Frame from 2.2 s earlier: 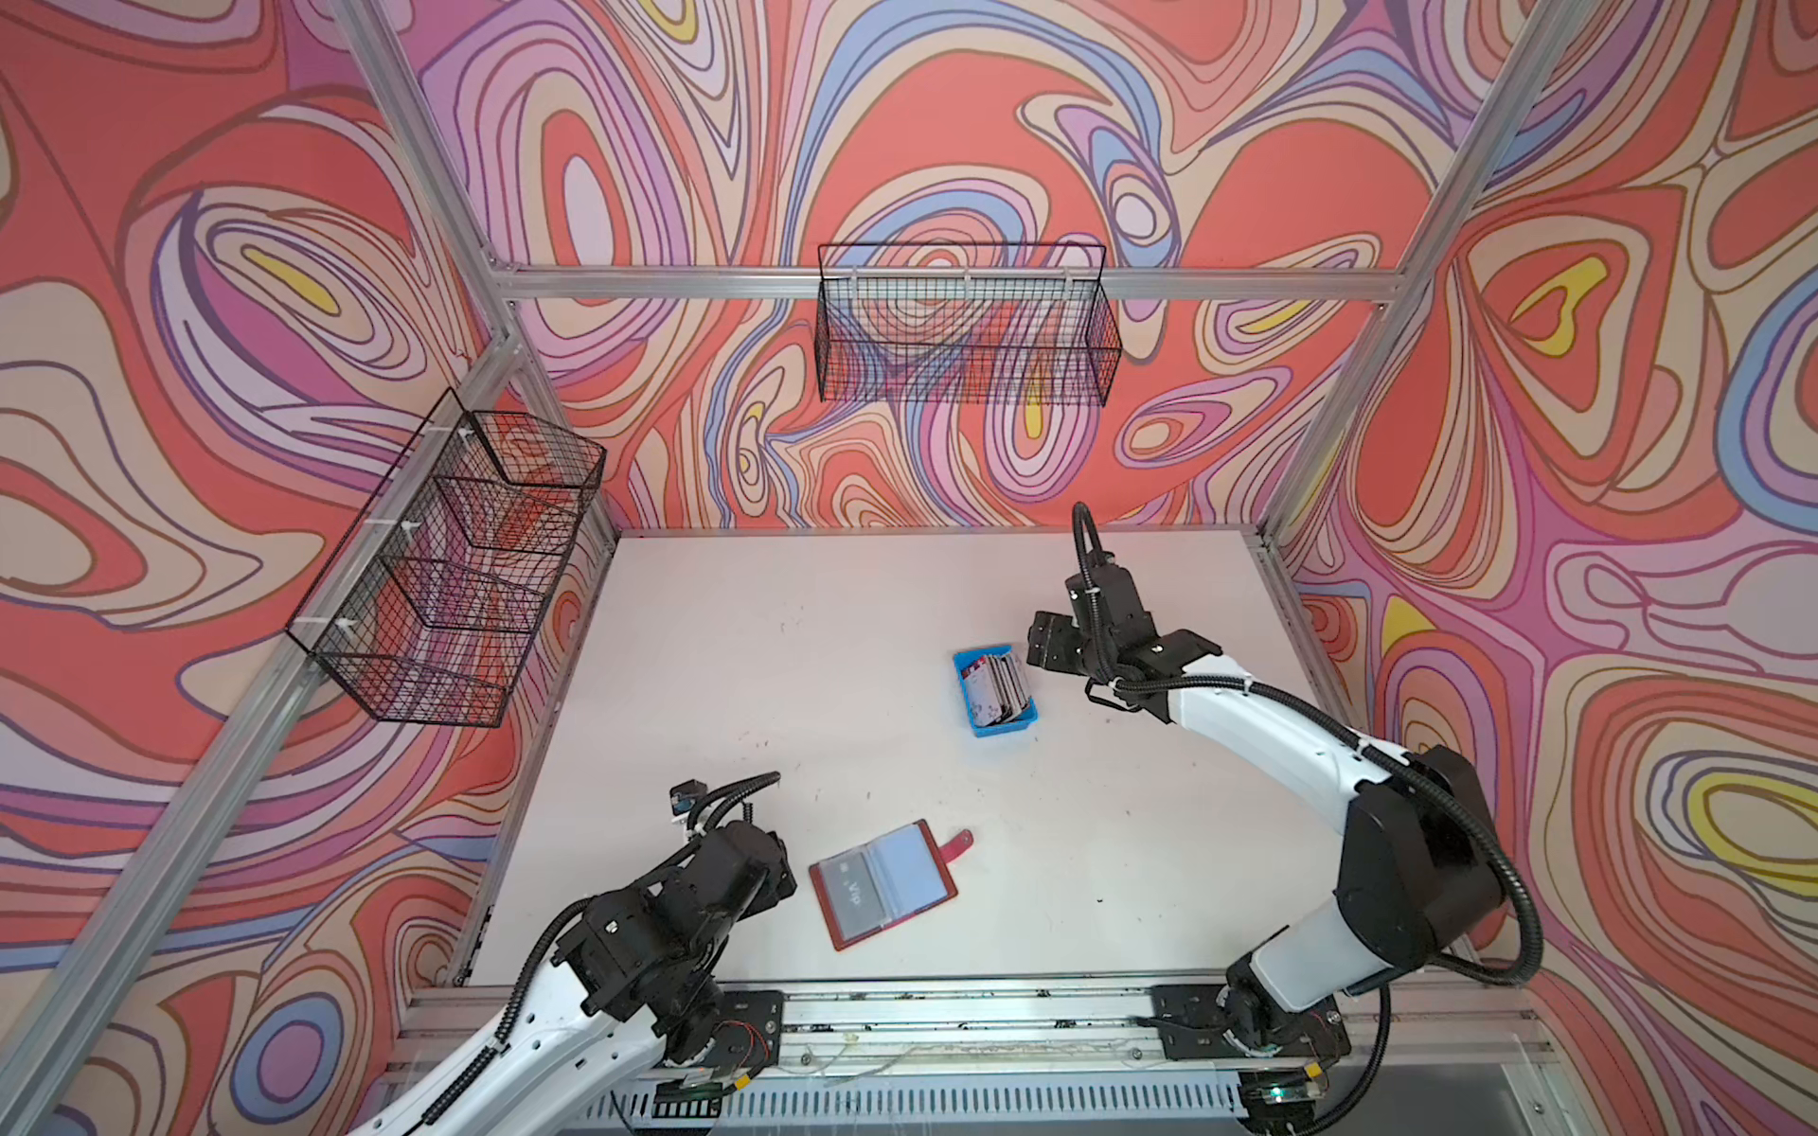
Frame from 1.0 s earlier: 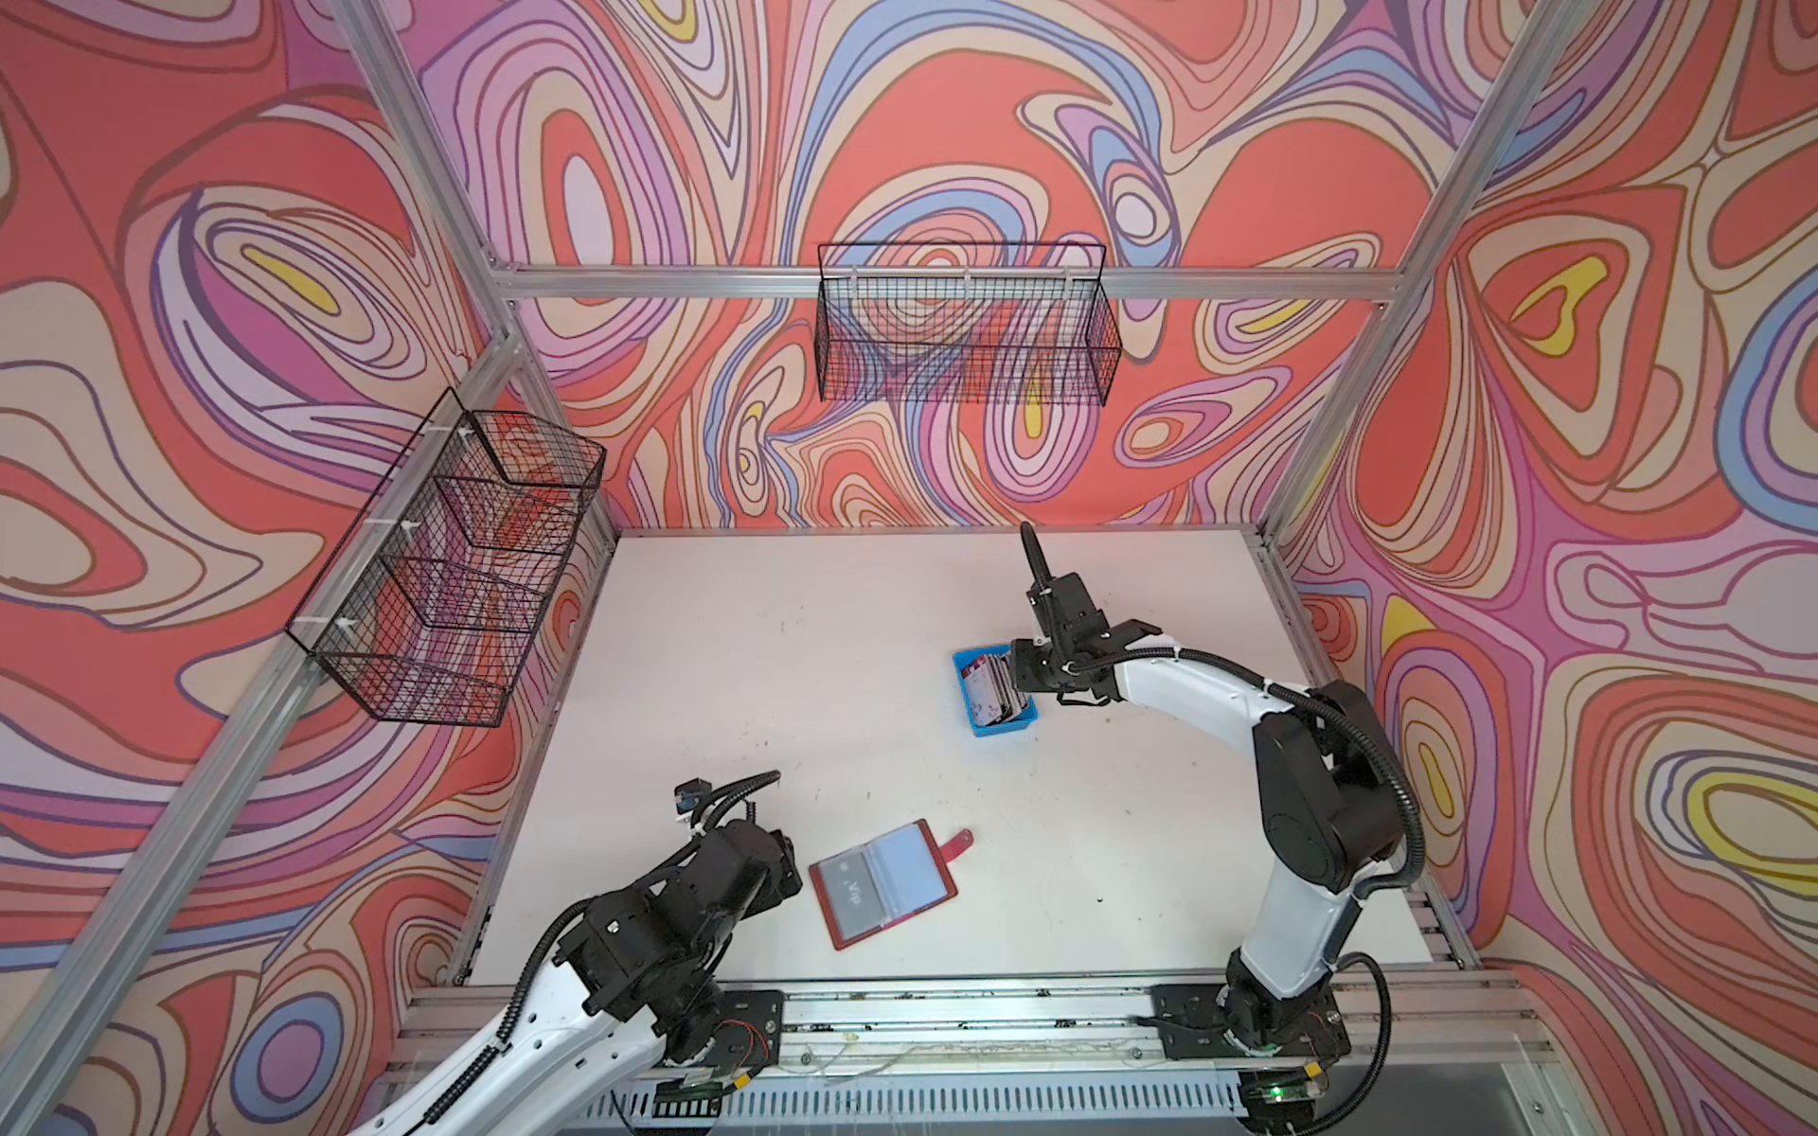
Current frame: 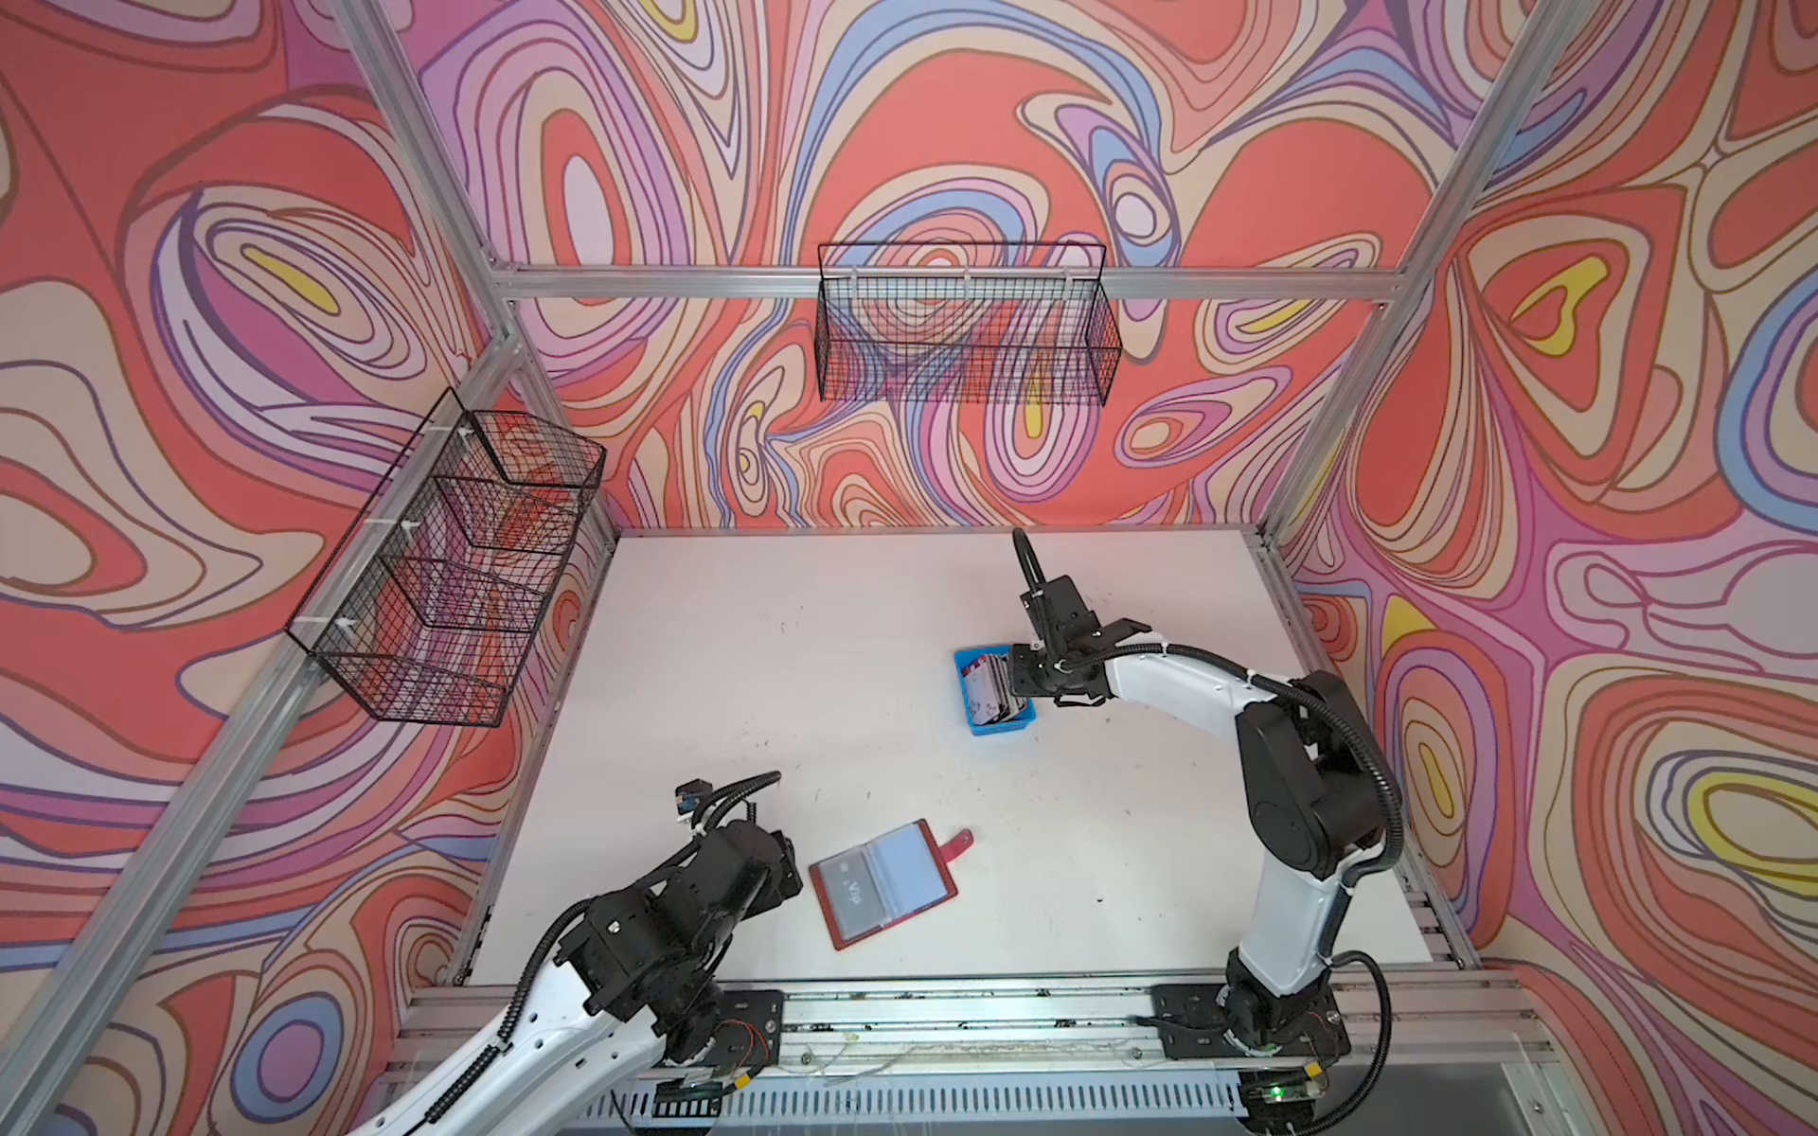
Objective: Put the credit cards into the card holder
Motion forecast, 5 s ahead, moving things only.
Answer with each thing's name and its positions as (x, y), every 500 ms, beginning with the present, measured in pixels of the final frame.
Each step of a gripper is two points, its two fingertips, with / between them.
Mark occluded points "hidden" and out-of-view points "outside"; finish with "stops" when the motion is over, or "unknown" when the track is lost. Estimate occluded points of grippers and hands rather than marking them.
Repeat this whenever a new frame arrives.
pale pink credit card: (1011, 682) (1017, 667) (1042, 622) (1015, 632) (950, 726) (912, 838) (906, 852) (900, 866) (896, 865) stops
robot's left gripper: (728, 870)/(790, 845) (729, 869)/(791, 844) (731, 869)/(794, 844) (733, 871)/(796, 846) (775, 912)/(825, 876) (790, 927)/(836, 888) (812, 924)/(856, 886) (824, 914)/(866, 878) stops
robot's right gripper: (1023, 676)/(1023, 676) (1027, 669)/(1027, 669) (1049, 637)/(1049, 637) (1041, 631)/(1041, 631) (958, 750)/(958, 750) (923, 863)/(923, 863) (916, 880)/(916, 880) (918, 880)/(918, 880) (913, 879)/(913, 879) (905, 876)/(905, 876) (902, 869)/(902, 869)

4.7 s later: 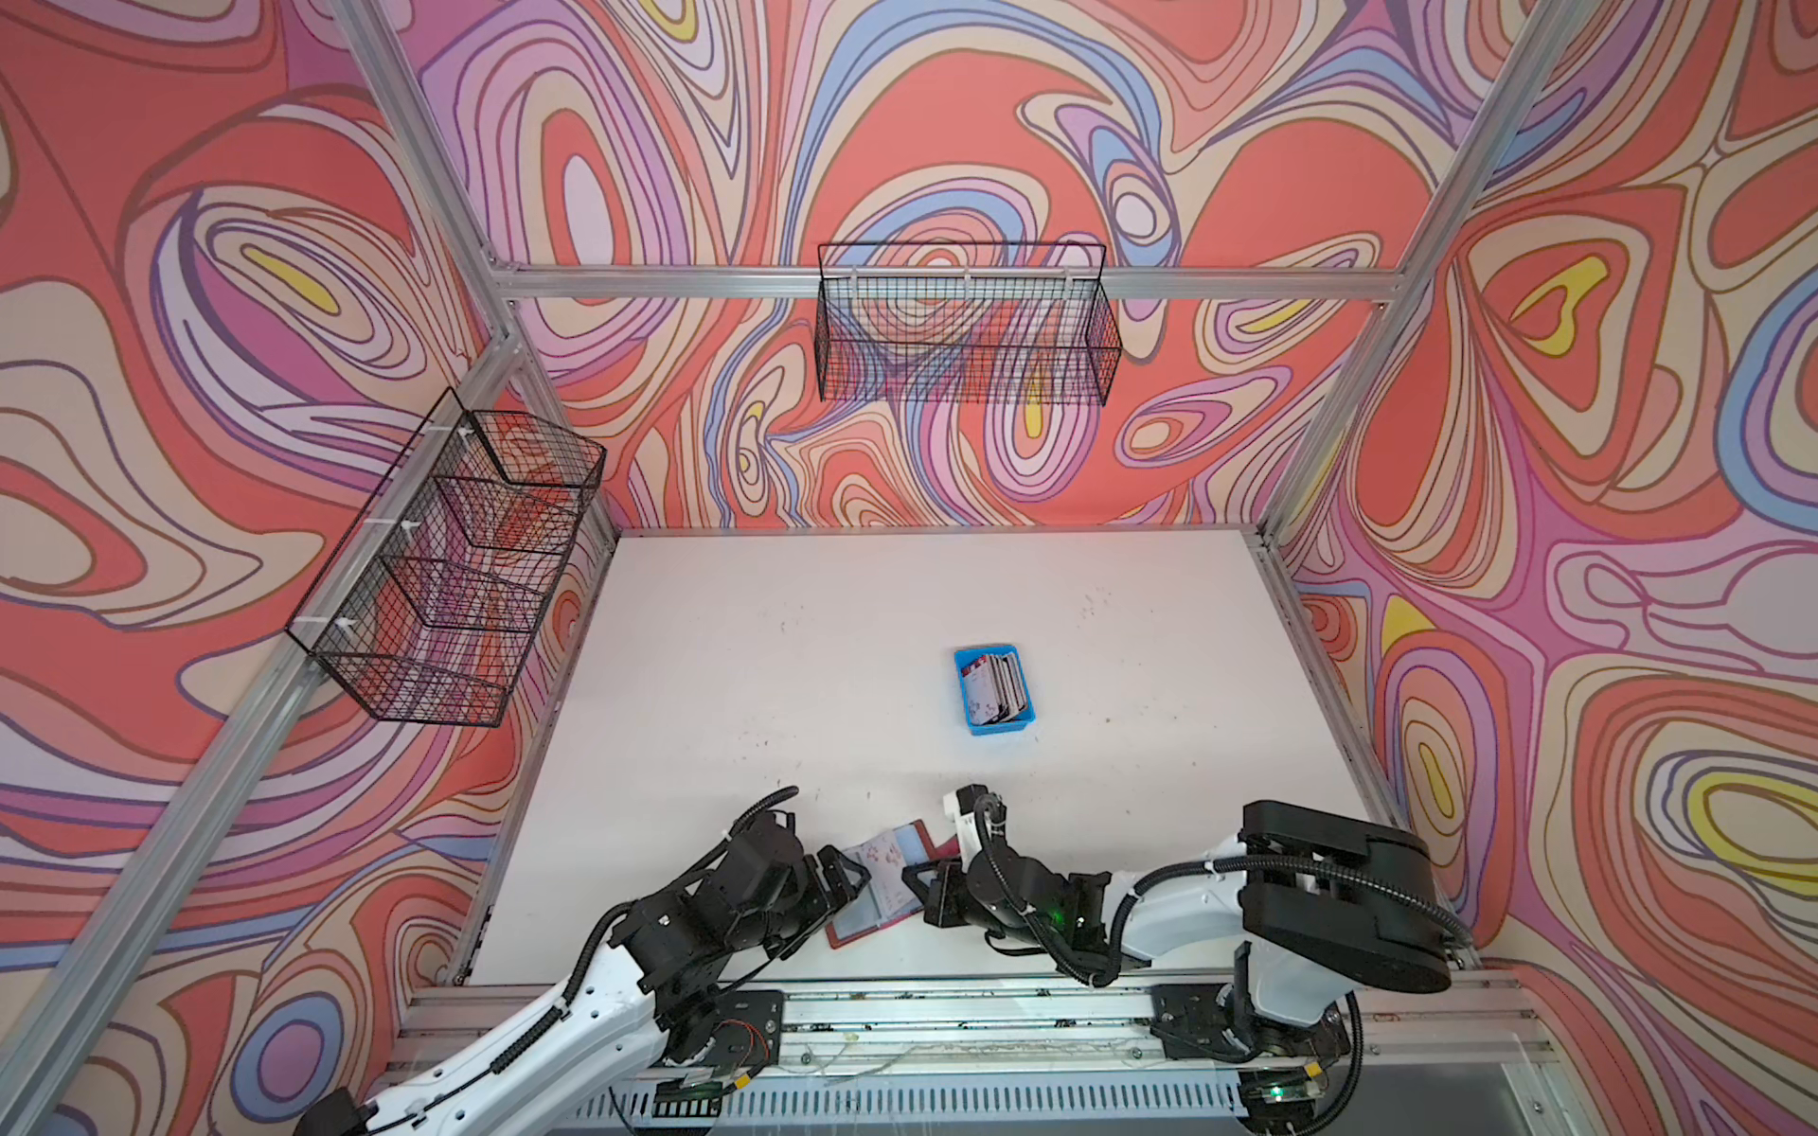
pale pink credit card: (889, 863) (883, 863) (872, 872) (870, 882) (867, 891) (863, 895) stops
robot's left gripper: (825, 913)/(867, 876) (825, 912)/(867, 876) (825, 912)/(867, 876) (825, 912)/(867, 875) (824, 911)/(866, 875) (823, 910)/(865, 873) (783, 889)/(800, 877) (802, 901)/(802, 901) (812, 899)/(813, 898) stops
robot's right gripper: (904, 875)/(904, 875) (901, 872)/(901, 872) (889, 879)/(889, 879) (884, 884)/(884, 884) (884, 889)/(884, 889) (881, 895)/(881, 895) (888, 881)/(904, 881) (877, 877)/(893, 876) (871, 882)/(888, 880) (859, 884)/(873, 883) (854, 886)/(865, 885)

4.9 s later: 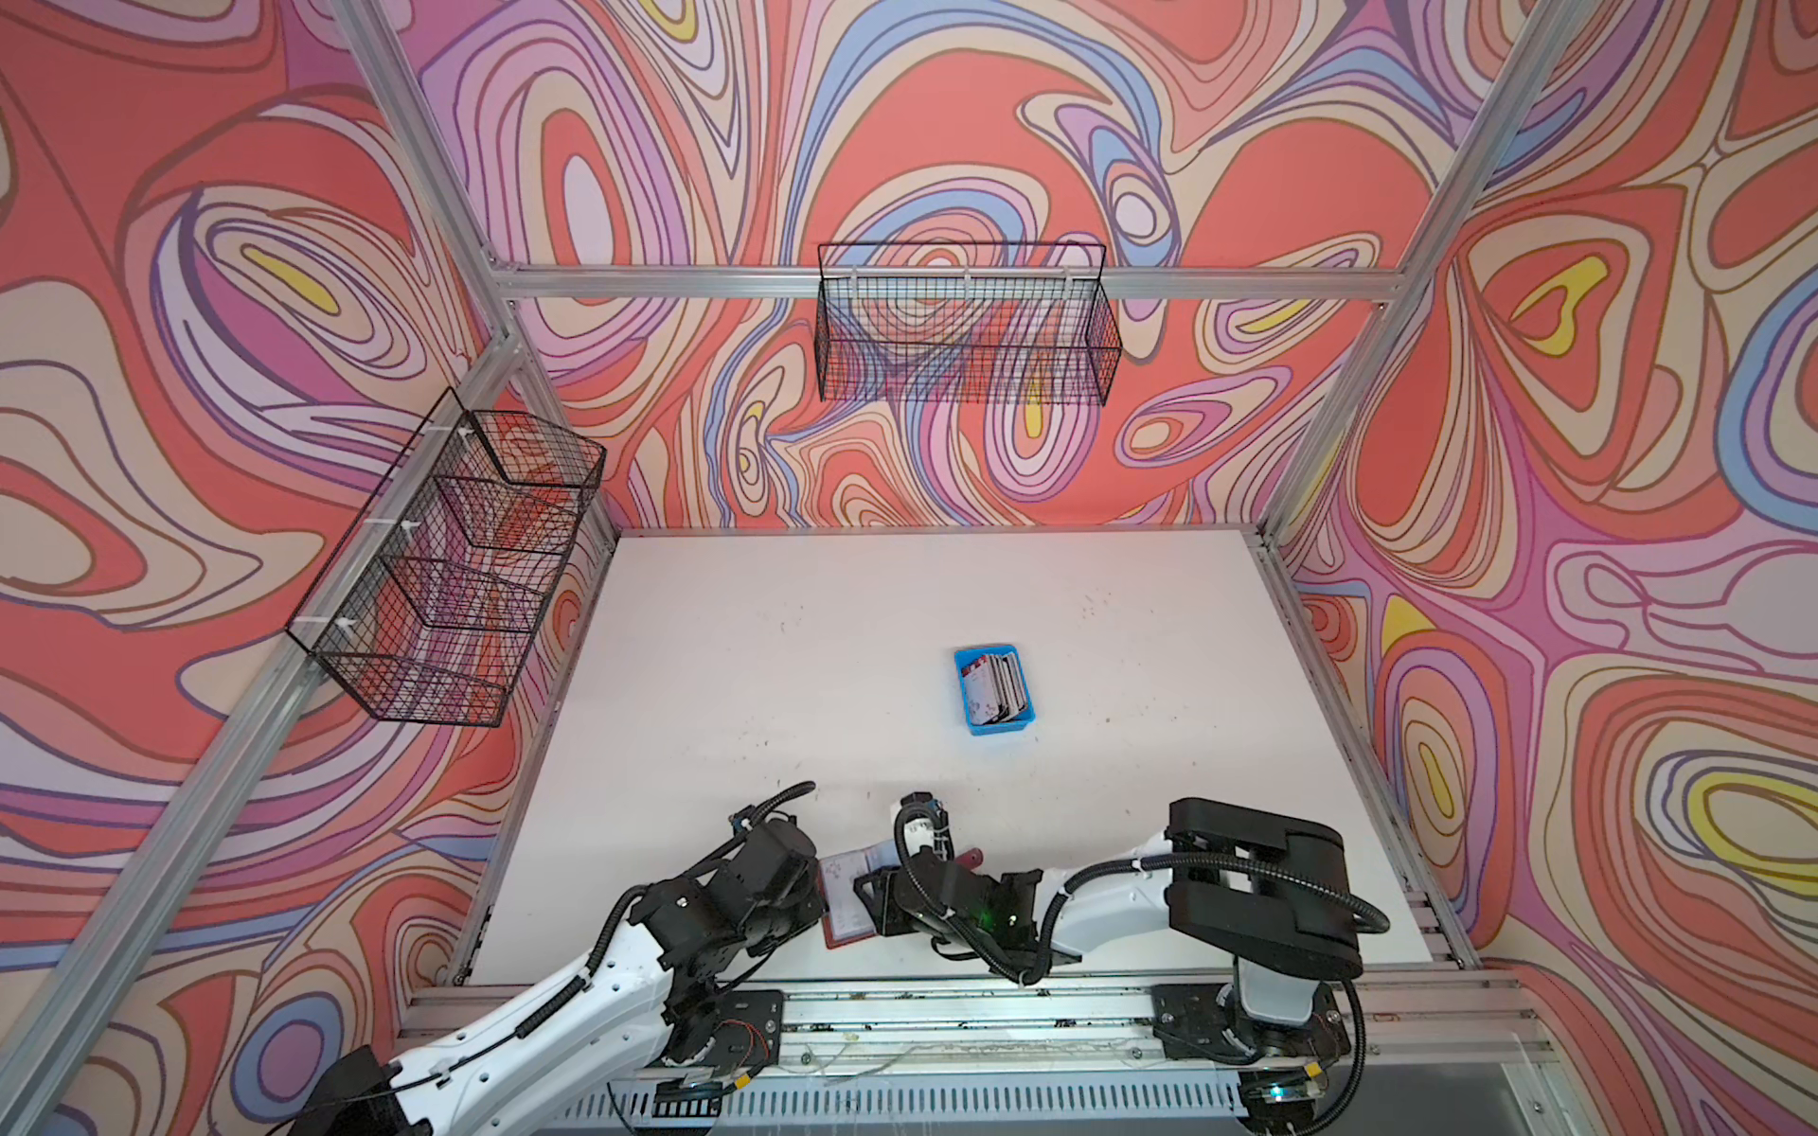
robot's left gripper: (820, 898)/(820, 898) (806, 896)/(811, 893) (748, 882)/(779, 868) (745, 887)/(785, 871) (746, 886)/(785, 871) (747, 887)/(786, 872) (747, 887)/(786, 872) (747, 887)/(786, 872) (767, 894)/(805, 880) stops
robot's right gripper: (855, 886)/(867, 885) (861, 880)/(878, 878) (906, 863)/(931, 861) (909, 869)/(938, 866) (897, 871)/(925, 867) (899, 872)/(926, 868) (900, 872)/(927, 868) (900, 872)/(927, 868) (878, 872)/(903, 868) (859, 884)/(880, 880) (852, 893)/(872, 889)

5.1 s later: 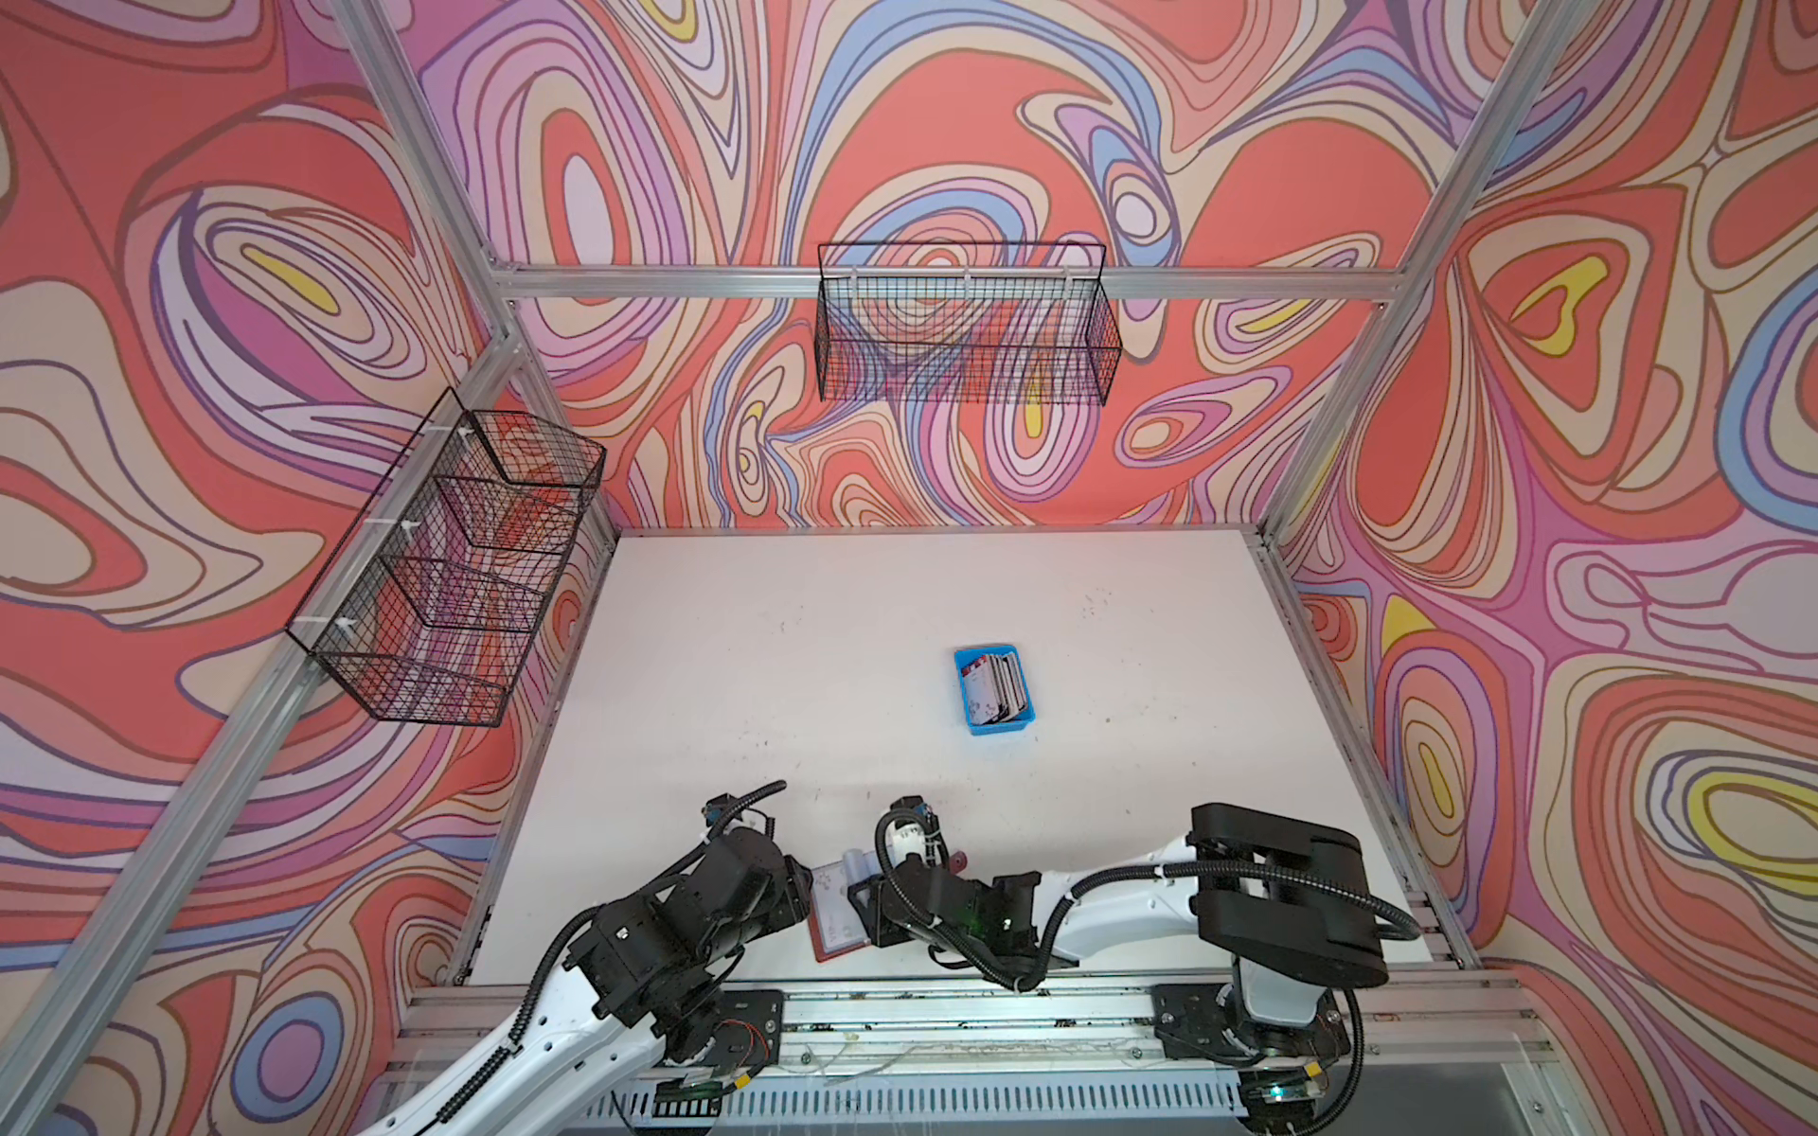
robot's right gripper: (849, 893)/(869, 890) (840, 902)/(861, 898) (829, 907)/(849, 903) (876, 876)/(907, 871) (890, 889)/(922, 884) (874, 893)/(904, 886) (853, 893)/(886, 884) (827, 900)/(859, 890) (819, 912)/(847, 903) (835, 850)/(869, 838) (1013, 594)/(1071, 603)

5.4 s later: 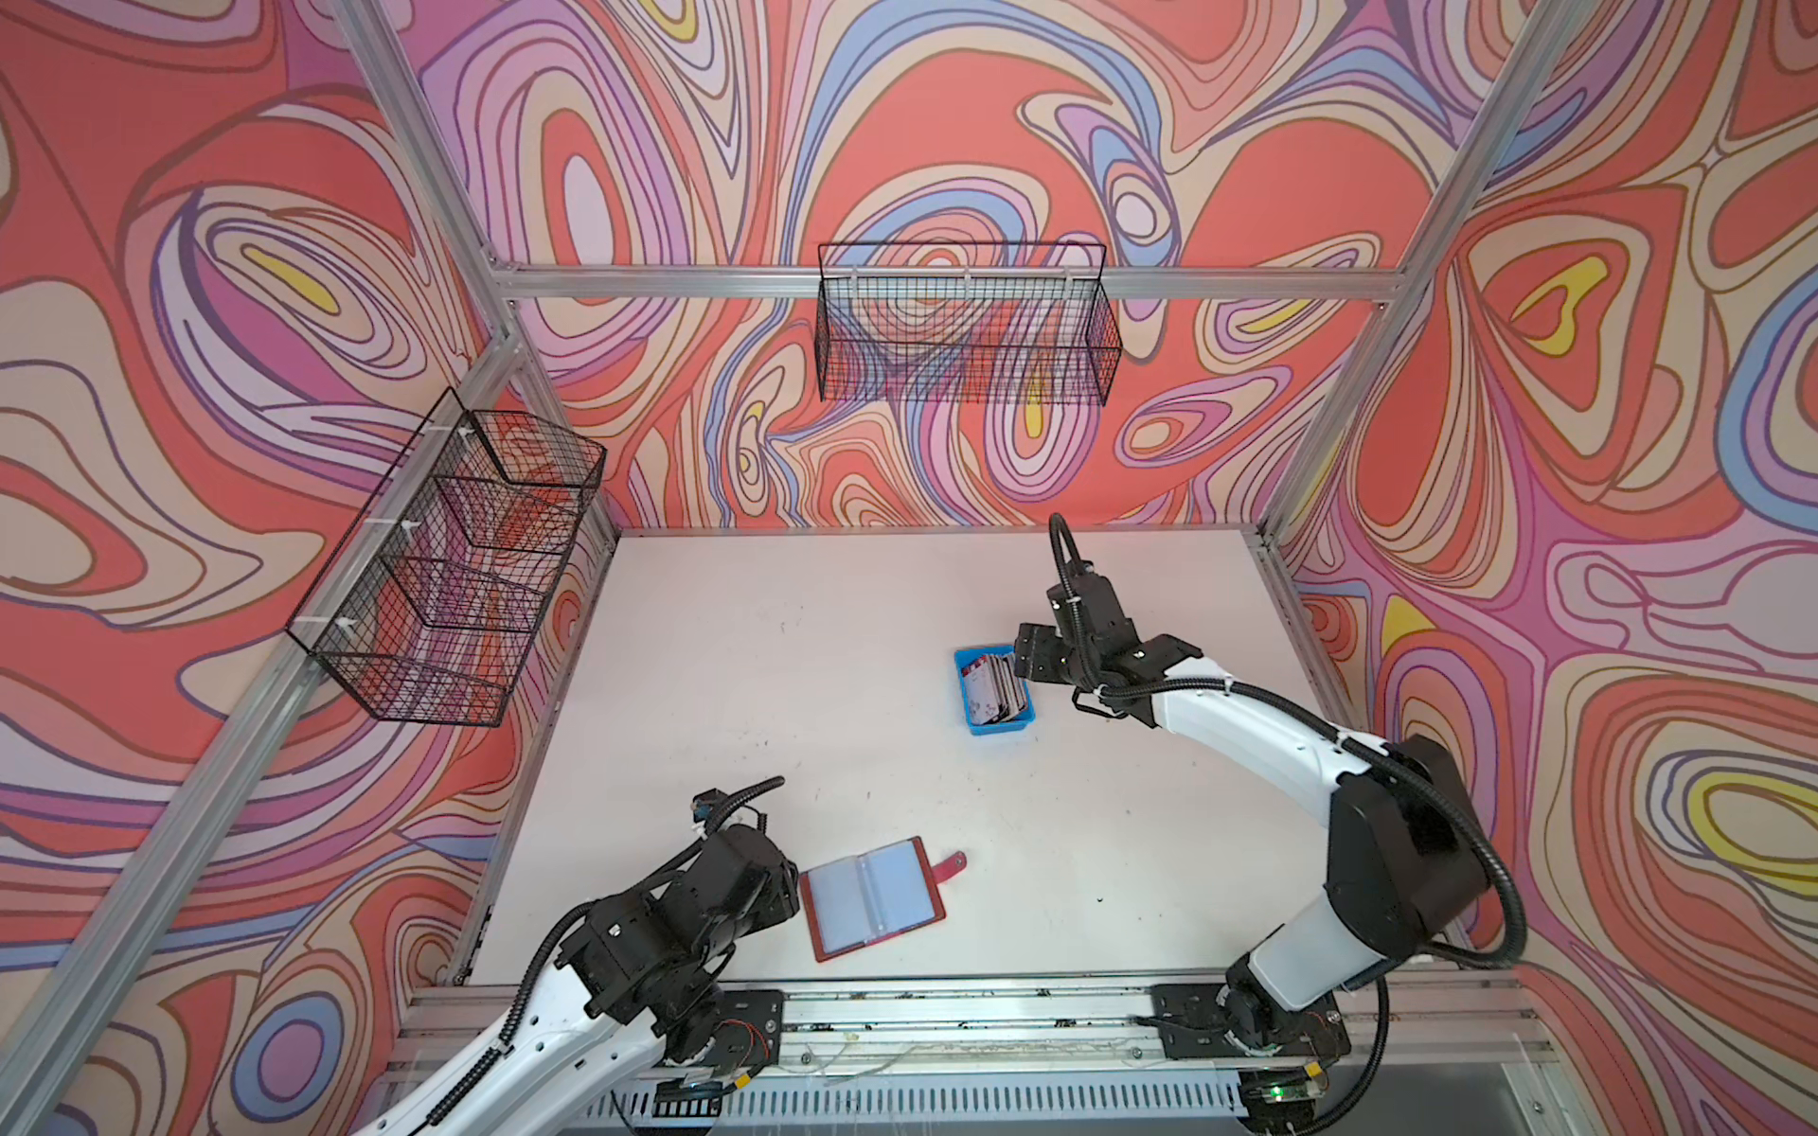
robot's right gripper: (1018, 644)/(1070, 649) (993, 663)/(1047, 663) (979, 678)/(1032, 676) (973, 685)/(1023, 676) (974, 687)/(1022, 676) (981, 683)/(1016, 674) (977, 687)/(1007, 677) (961, 696)/(990, 688) (975, 694)/(1000, 693) (963, 690)/(996, 690) (967, 682)/(1000, 682)

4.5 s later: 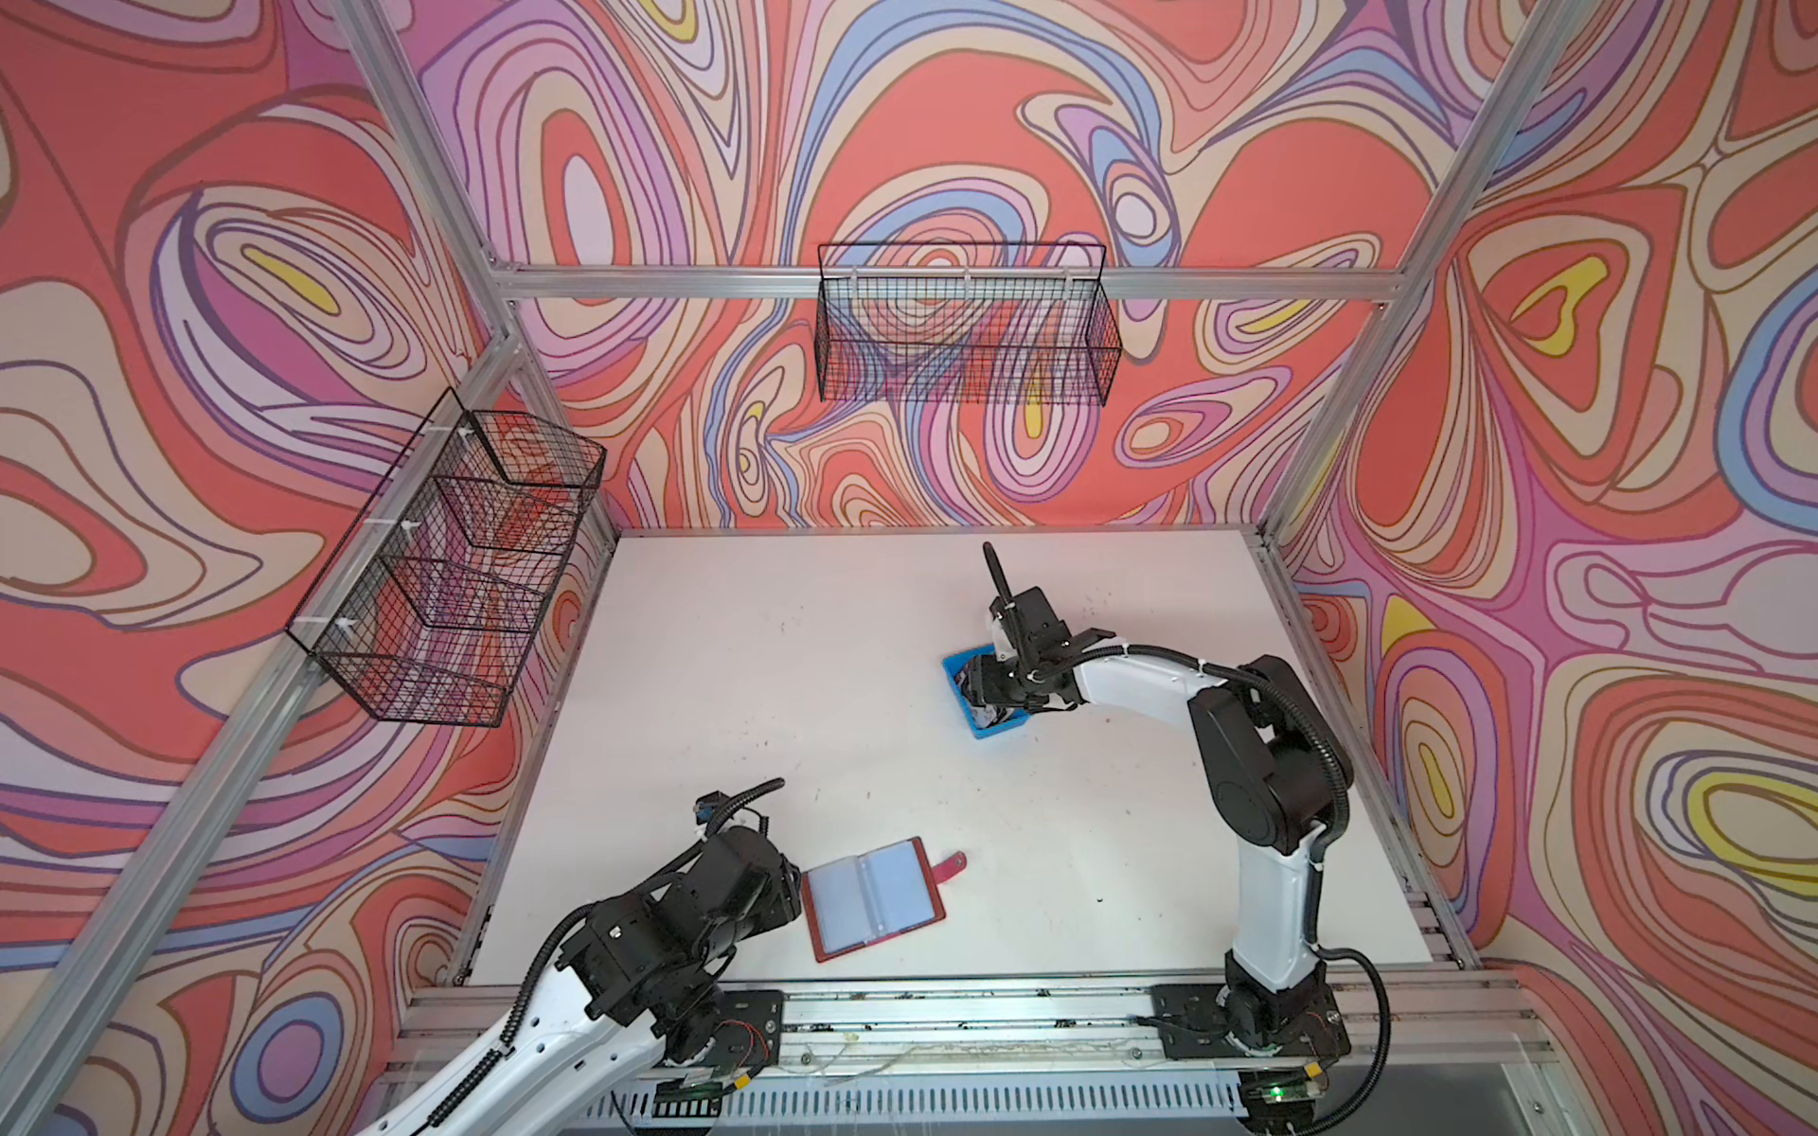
red and white credit card: hidden hidden hidden hidden hidden hidden (1030, 671) (1034, 659) (1082, 639) (998, 741) (915, 843)
robot's left gripper: (758, 888)/(799, 874) (758, 888)/(799, 874) (759, 888)/(799, 873) (759, 887)/(800, 873) (760, 888)/(800, 873) (760, 888)/(800, 873) (760, 888)/(800, 873) (760, 888)/(801, 873) (767, 889)/(806, 874) (767, 893)/(801, 874) (788, 916)/(823, 895)
robot's right gripper: (963, 689)/(996, 690) (967, 681)/(1000, 682) (983, 676)/(1020, 676) (990, 675)/(1032, 675) (994, 669)/(1032, 673) (1005, 663)/(1040, 669) (1030, 665)/(1036, 665) (1045, 652)/(1045, 652) (1079, 647)/(1079, 647) (948, 829)/(948, 829) (903, 859)/(903, 859)

